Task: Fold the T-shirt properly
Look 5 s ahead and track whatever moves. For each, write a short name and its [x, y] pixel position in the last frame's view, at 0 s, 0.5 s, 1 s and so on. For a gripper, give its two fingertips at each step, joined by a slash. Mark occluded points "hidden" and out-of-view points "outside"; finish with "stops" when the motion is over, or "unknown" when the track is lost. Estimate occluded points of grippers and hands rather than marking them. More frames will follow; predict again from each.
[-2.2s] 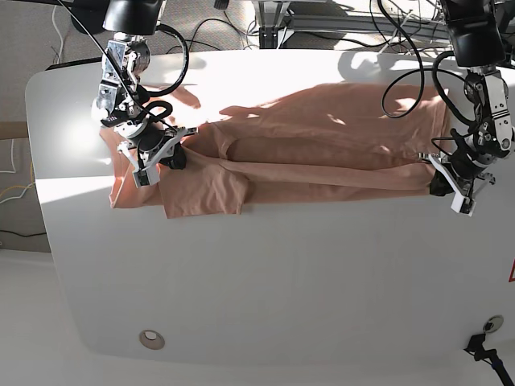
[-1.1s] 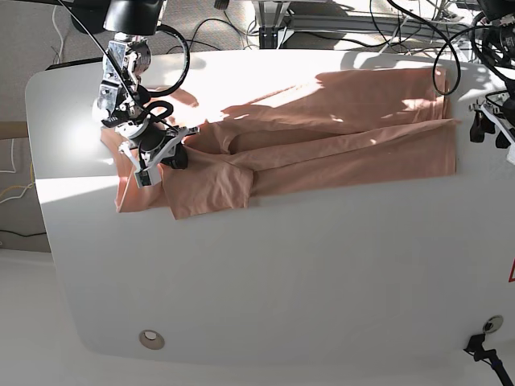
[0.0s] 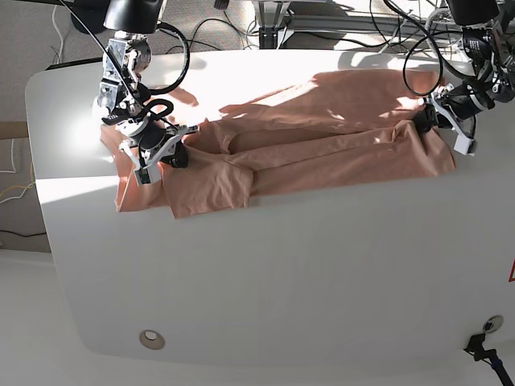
peach T-shirt: [272, 138] [258, 140] [236, 142] [238, 143] [237, 143] [235, 143] [241, 143] [248, 143] [267, 142] [294, 141] [311, 139]
robot's left gripper: [419, 135]/[418, 135] [385, 144]/[383, 143] [297, 151]/[296, 150] [254, 159]/[240, 143] [334, 171]/[317, 155] [312, 147]/[312, 147] [326, 147]/[326, 147] stops
robot's right gripper: [183, 166]/[182, 166] [183, 166]/[182, 166] [189, 166]/[188, 166] [191, 166]/[191, 166] [192, 167]/[191, 167] [164, 194]/[128, 195] [113, 163]/[91, 152] [176, 171]/[153, 165] [172, 159]/[170, 158] [271, 165]/[268, 165] [315, 166]/[309, 167]

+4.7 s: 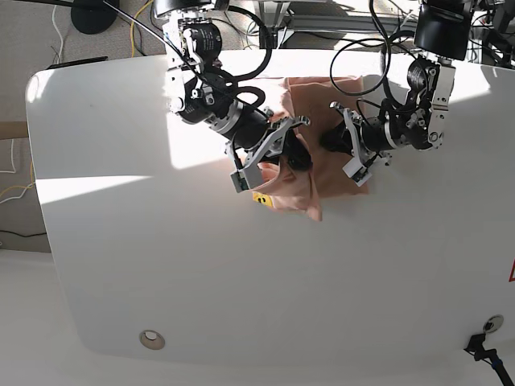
peach T-shirt: [307, 141] [315, 137] [320, 134] [321, 134] [320, 133] [315, 135] [311, 137] [308, 138] [307, 138] [301, 138] [295, 138]
robot's left gripper: [327, 147]/[327, 147] [335, 140]/[335, 140] [394, 191]/[392, 190] [392, 178]/[390, 177] [404, 185]/[402, 184] [366, 138]/[365, 136] [340, 138]/[339, 135] [348, 194]/[346, 192] [348, 144]/[346, 142] [337, 180]/[335, 178] [361, 191]/[359, 189]
robot's right gripper: [306, 170]/[303, 170] [346, 162]/[319, 176] [257, 175]/[227, 190] [265, 126]/[236, 142] [359, 151]/[331, 173] [317, 186]/[291, 201] [279, 168]/[278, 169] [259, 167]/[257, 168] [260, 185]/[259, 186] [236, 152]/[235, 153] [230, 176]/[229, 177]

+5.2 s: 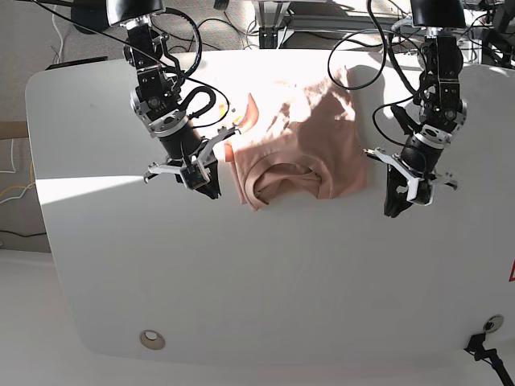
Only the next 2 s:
robot's left gripper: [389, 214]/[387, 213] [423, 129]/[420, 128] [423, 29]/[421, 29] [394, 6]/[392, 6] [380, 9]/[378, 9]
robot's right gripper: [215, 200]/[214, 200] [158, 132]/[156, 133] [162, 24]/[160, 24] outside [189, 1]/[188, 1]

